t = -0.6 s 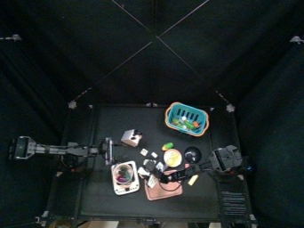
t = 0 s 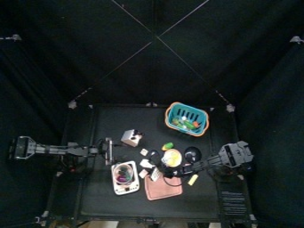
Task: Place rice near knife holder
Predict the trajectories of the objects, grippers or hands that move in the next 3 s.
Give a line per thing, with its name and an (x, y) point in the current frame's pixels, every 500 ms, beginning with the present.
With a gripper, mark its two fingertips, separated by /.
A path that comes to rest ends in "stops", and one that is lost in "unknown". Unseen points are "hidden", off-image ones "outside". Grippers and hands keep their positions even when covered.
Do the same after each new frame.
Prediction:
small white rice box: (147, 164) (152, 148) (154, 135) (153, 133) stops
robot's right gripper: (144, 167)/(149, 160) (150, 143)/(156, 139) (150, 137)/(156, 135) (149, 134)/(156, 133) (148, 134)/(156, 133) stops

